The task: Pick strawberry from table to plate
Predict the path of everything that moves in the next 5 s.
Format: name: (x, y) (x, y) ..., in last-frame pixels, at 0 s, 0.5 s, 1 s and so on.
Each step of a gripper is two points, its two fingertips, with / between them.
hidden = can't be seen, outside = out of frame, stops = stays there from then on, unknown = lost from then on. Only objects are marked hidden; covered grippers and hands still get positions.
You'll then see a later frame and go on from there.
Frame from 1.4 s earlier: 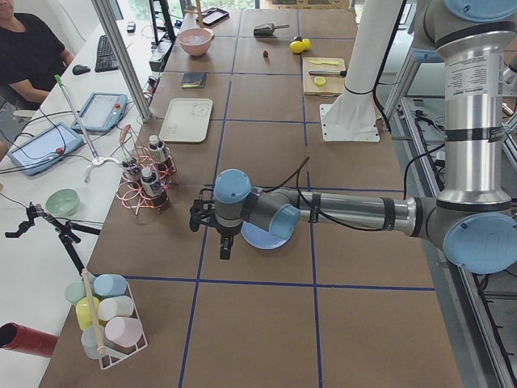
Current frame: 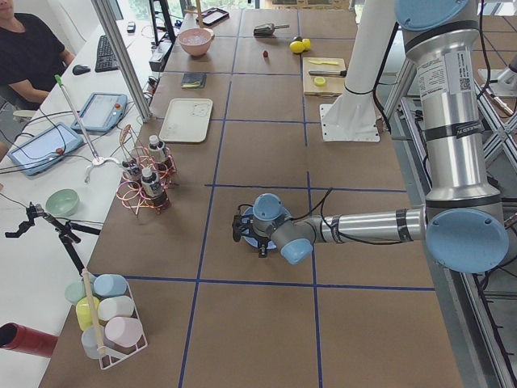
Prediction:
blue plate: (267, 230) (267, 230) (267, 230) (267, 229) (264, 220) (261, 201) (263, 171) (264, 141) (265, 115) (263, 118) (263, 119)
robot's left gripper: (261, 254)/(262, 237) (262, 250)/(262, 243) (262, 250)/(262, 243) (263, 251)/(263, 245) (263, 244)/(263, 242) (247, 212)/(247, 211) (228, 152)/(227, 151) (258, 123)/(258, 122) (274, 129)/(273, 128) (270, 131)/(269, 129) (265, 133)/(260, 119)

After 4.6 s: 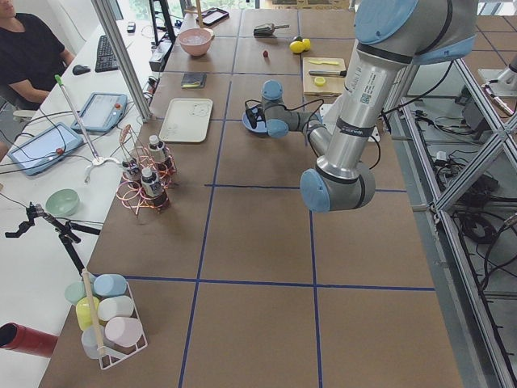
small red strawberry: (266, 54) (266, 54) (266, 54) (266, 54) (266, 54) (266, 54) (266, 54) (258, 55) (253, 68) (254, 86) (260, 108)
robot's left gripper: (269, 133)/(267, 128) (263, 132)/(258, 117) (242, 131)/(239, 114) (225, 137)/(225, 120) (221, 142)/(223, 125) (221, 143)/(223, 126) (221, 143)/(223, 126) (218, 146)/(221, 130) (199, 172)/(208, 155) (191, 209)/(204, 192) (193, 228)/(206, 209)
robot's right gripper: (249, 5)/(249, 0) (248, 9)/(249, 5) (251, 30)/(252, 24) (259, 51)/(259, 44) (264, 57)/(264, 50) (266, 60)/(265, 53) (266, 59)/(265, 56) (261, 58)/(261, 56) (250, 67)/(250, 65) (257, 93)/(257, 91) (260, 116)/(260, 113)

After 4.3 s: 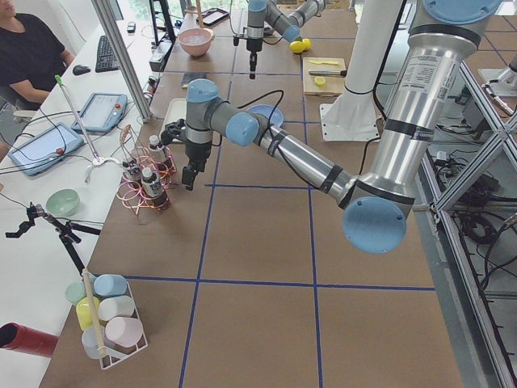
small red strawberry: (252, 76) (257, 98) (262, 117) stops
robot's left gripper: (190, 191)/(202, 174) (193, 222)/(206, 204) (193, 230)/(206, 211) (193, 230)/(206, 212) (193, 233)/(206, 213) (204, 252)/(215, 227) (217, 266)/(225, 239) (219, 267)/(226, 239) (219, 267)/(227, 240) (219, 268)/(226, 240) (220, 271)/(227, 243)
robot's right gripper: (252, 80)/(252, 78) (259, 108)/(259, 104) (261, 120)/(260, 116) (261, 122)/(261, 114) (252, 101)/(252, 92) (244, 63)/(242, 54) (242, 32)/(239, 25) (252, 16)/(250, 10) (258, 13)/(256, 7) (255, 9)/(254, 3) (254, 8)/(253, 2)

